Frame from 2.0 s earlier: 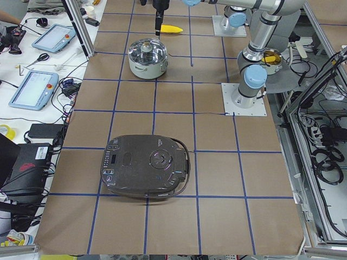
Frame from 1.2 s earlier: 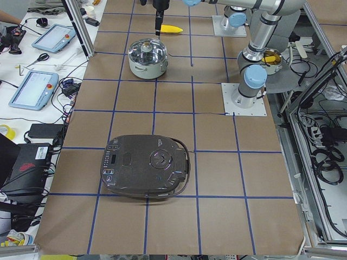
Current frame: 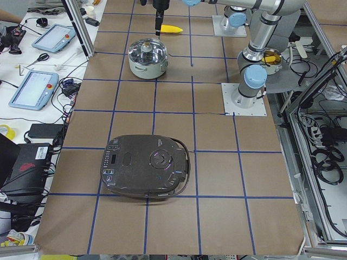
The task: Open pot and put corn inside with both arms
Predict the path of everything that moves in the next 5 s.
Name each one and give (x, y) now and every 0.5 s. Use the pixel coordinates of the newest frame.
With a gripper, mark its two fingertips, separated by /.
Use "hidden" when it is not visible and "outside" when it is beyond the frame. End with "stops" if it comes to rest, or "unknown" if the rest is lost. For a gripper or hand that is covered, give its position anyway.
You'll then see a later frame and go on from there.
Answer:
right gripper: (157, 36)/(159, 31) (157, 36)/(159, 31) (157, 36)/(159, 31) (157, 36)/(159, 31) (157, 36)/(159, 31) (157, 36)/(159, 31) (155, 36)/(157, 31) (152, 35)/(153, 30) (148, 40)/(150, 35) (146, 48)/(148, 43) (145, 51)/(147, 46)

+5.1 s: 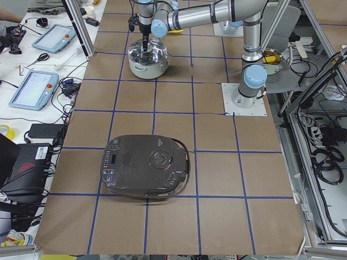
glass pot lid: (147, 51) (146, 48) (145, 46) (139, 63) (140, 79) (143, 92) (147, 106) (148, 108) (148, 110) stops
yellow corn cob: (170, 29) (170, 29) (170, 29) hidden hidden hidden (143, 43) (147, 47) (147, 52) (147, 57) (147, 57)
left gripper: outside outside outside outside outside outside (137, 46)/(139, 42) (141, 50)/(143, 46) (142, 33)/(143, 29) (142, 15)/(143, 11) outside
right gripper: (145, 51)/(146, 47) (144, 48)/(145, 44) (142, 45)/(144, 41) (136, 61)/(137, 57) (136, 78)/(137, 73) (139, 92)/(141, 87) (143, 105)/(144, 100) (144, 108)/(145, 103) (143, 109)/(145, 104) (143, 111)/(145, 105) (145, 81)/(147, 75)

